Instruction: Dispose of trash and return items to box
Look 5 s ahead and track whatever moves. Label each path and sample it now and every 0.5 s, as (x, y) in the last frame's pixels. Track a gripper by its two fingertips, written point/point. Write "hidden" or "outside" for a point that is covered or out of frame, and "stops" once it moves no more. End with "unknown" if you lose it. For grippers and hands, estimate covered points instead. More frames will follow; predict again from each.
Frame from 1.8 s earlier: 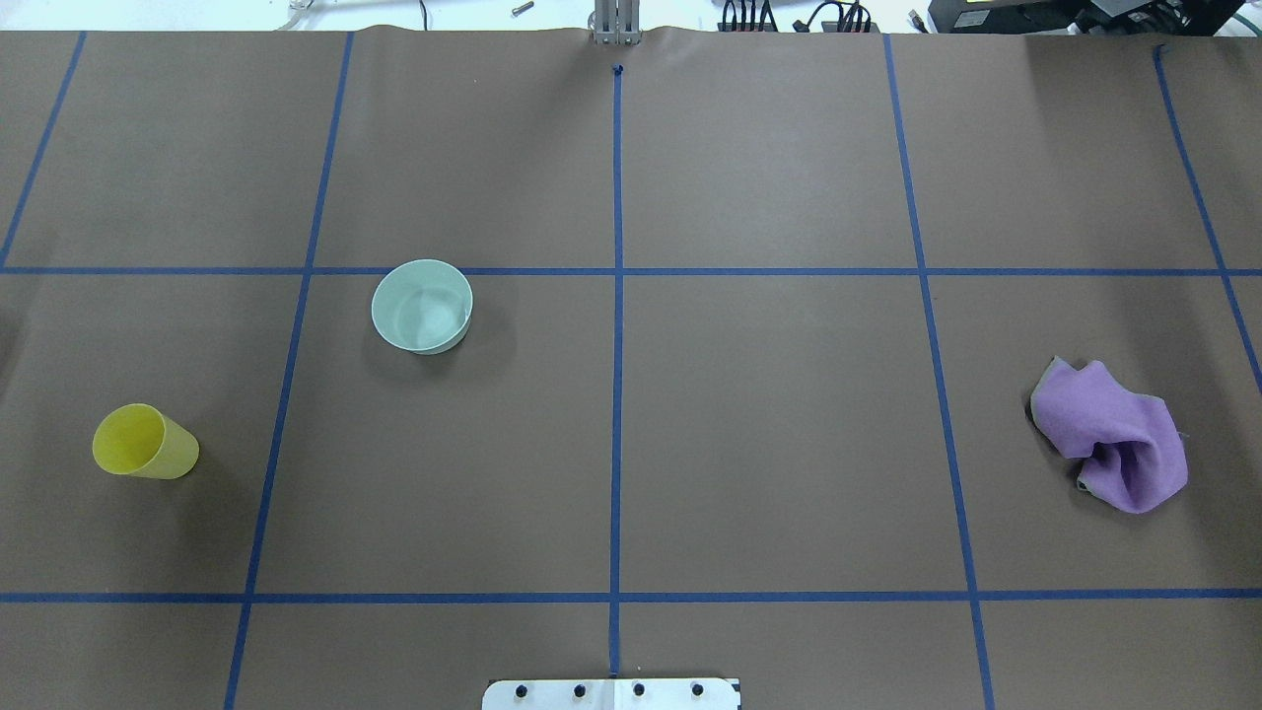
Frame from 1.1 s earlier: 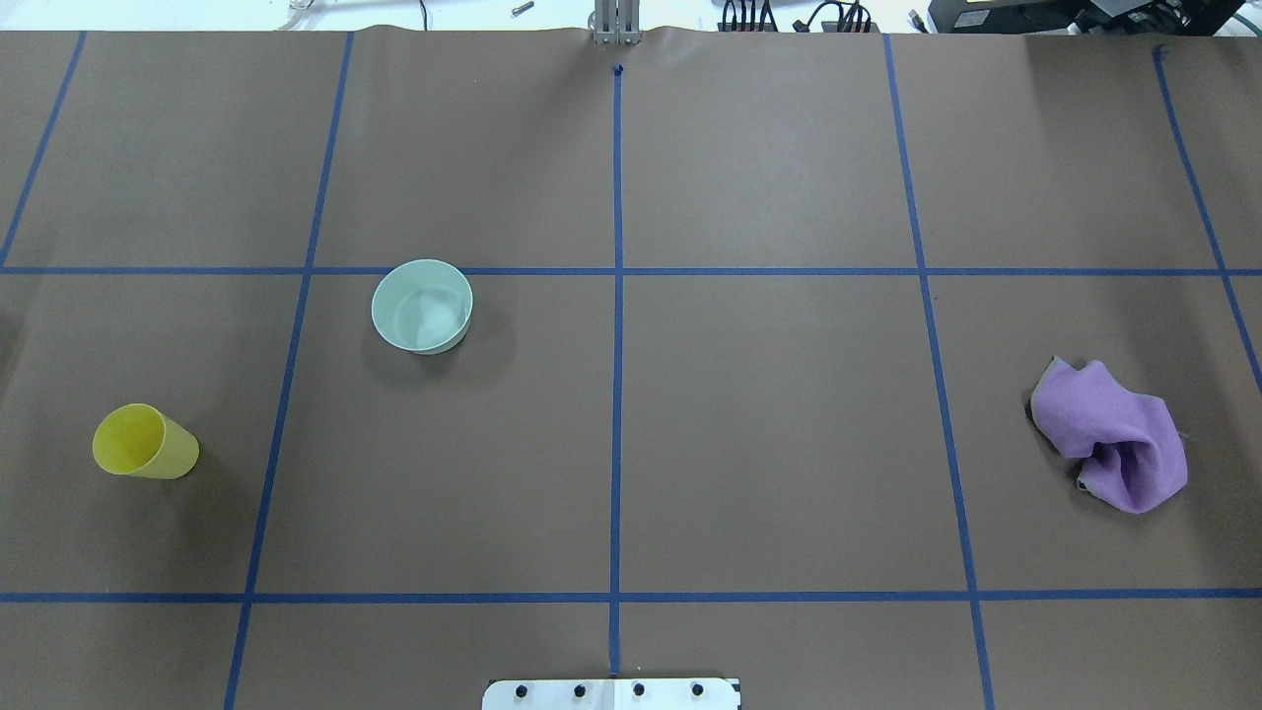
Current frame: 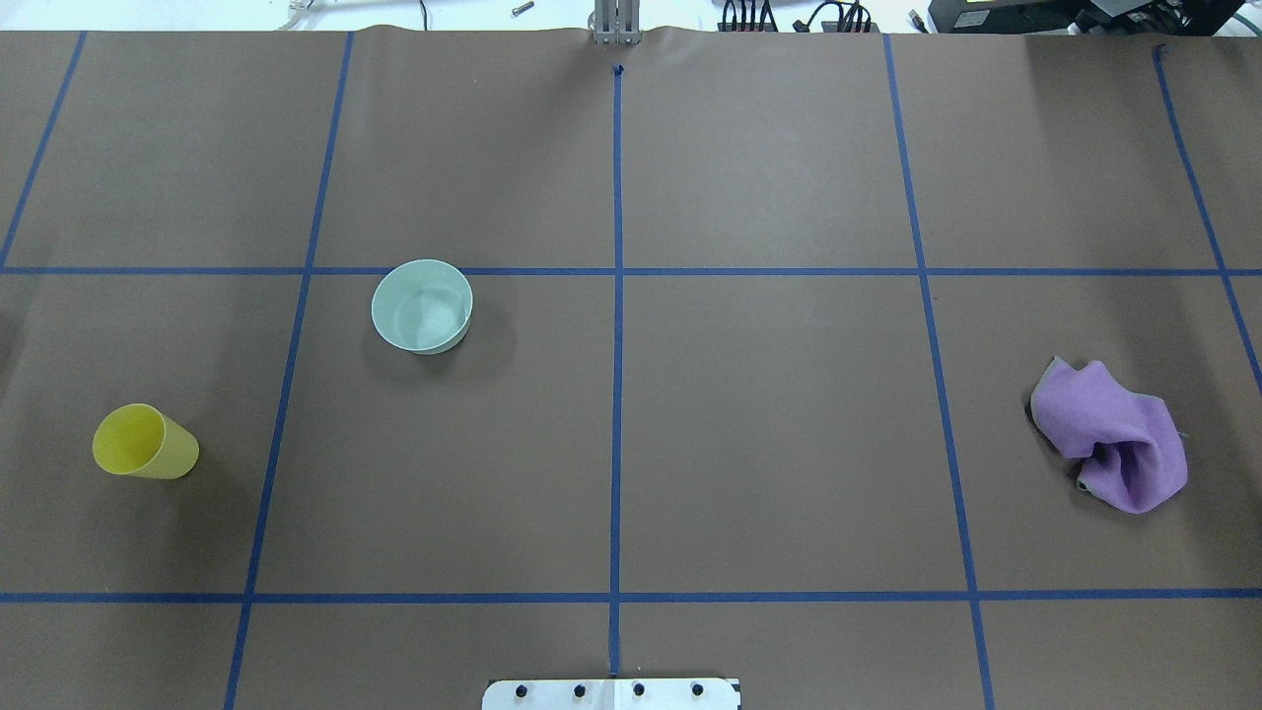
yellow cup: (144, 442) (144, 442) (144, 442) (144, 442) (144, 442) (144, 442) (144, 442) (146, 437) (87, 386) hidden hidden
robot's left gripper: outside outside outside outside/(40, 321) (29, 413)/(105, 400) (59, 444)/(133, 435) (88, 455)/(137, 450) (118, 448)/(120, 448) (62, 394)/(64, 393) outside outside

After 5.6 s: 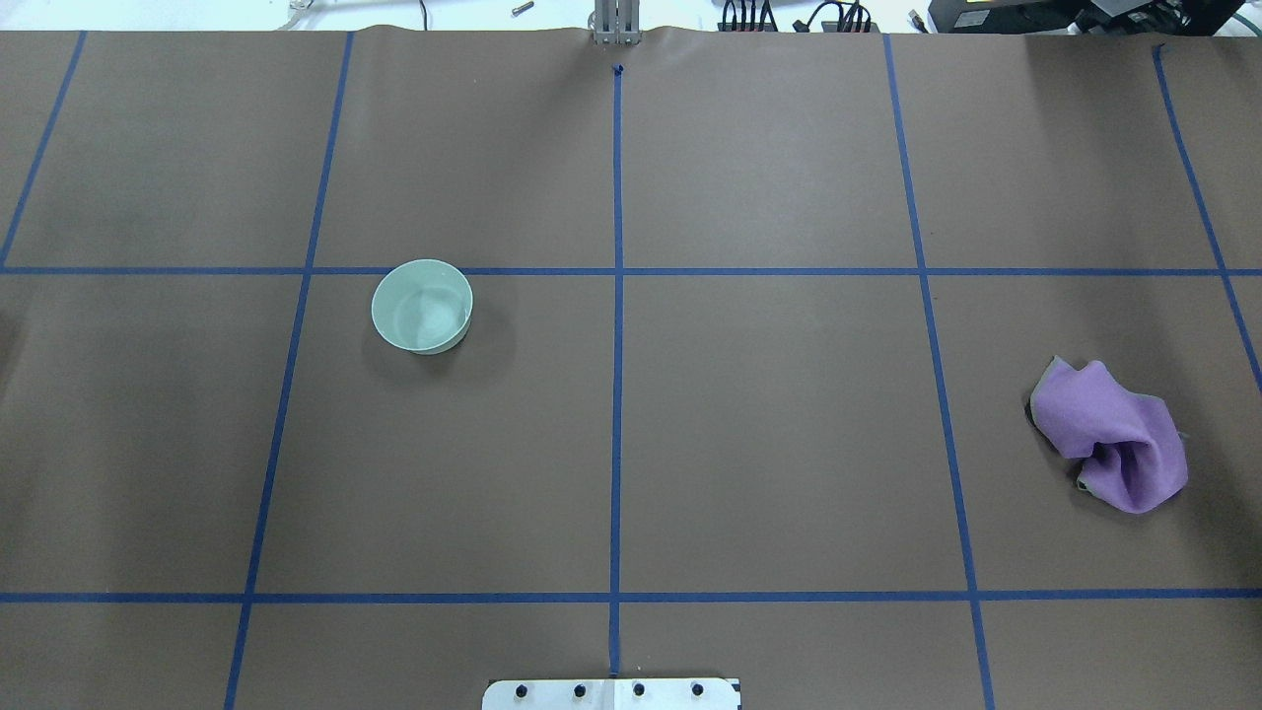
purple cloth: (1112, 434) (1112, 434) (1112, 434) (1112, 434) (1112, 434) (1112, 434) (1112, 434) (1112, 434) (1112, 434) (1117, 413) (1128, 368)
robot's left gripper: outside outside outside outside outside outside outside outside (20, 181)/(103, 149) (193, 238)/(271, 206) (286, 289)/(357, 260)
robot's right gripper: outside outside outside outside outside outside (1208, 306)/outside (1109, 381)/(1165, 354) (1072, 437)/(1124, 403) (1093, 422)/(1113, 409) (1159, 351)/(1161, 350)

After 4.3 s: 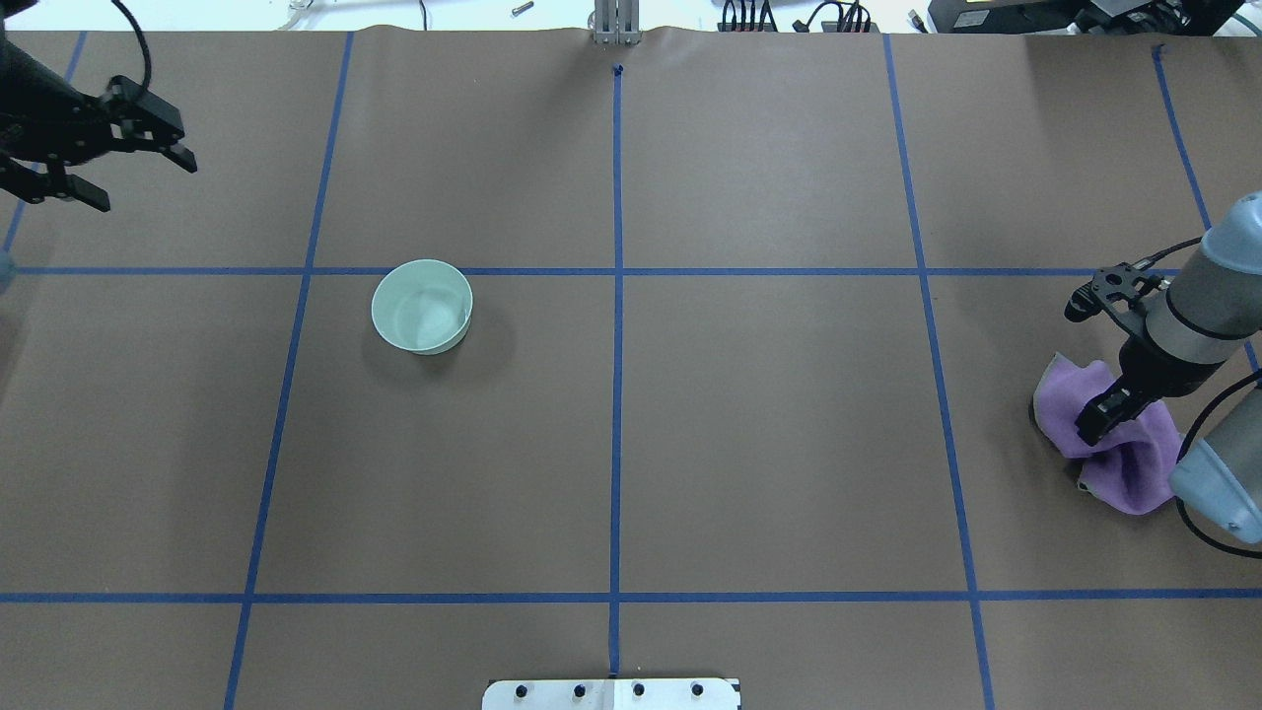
pale green bowl: (422, 308) (422, 308) (422, 308) (425, 307) (440, 304) (454, 289) (418, 234) (302, 156) (168, 130) hidden hidden
purple cloth: (1112, 434) (1123, 389) (1165, 358) (1242, 357) hidden hidden hidden hidden hidden hidden hidden
robot's left gripper: (112, 203)/(193, 169) (251, 268)/(324, 239) (326, 306)/(393, 279) (349, 314)/(405, 291) (402, 322)/(424, 312) (423, 322)/(425, 321) (385, 262)/(386, 261) (260, 174)/(262, 174) (47, 155)/(49, 155) outside outside
robot's right gripper: (1080, 439)/(1128, 407) (1124, 384)/(1125, 383) (1223, 313)/(1224, 312) outside outside outside outside outside outside outside outside

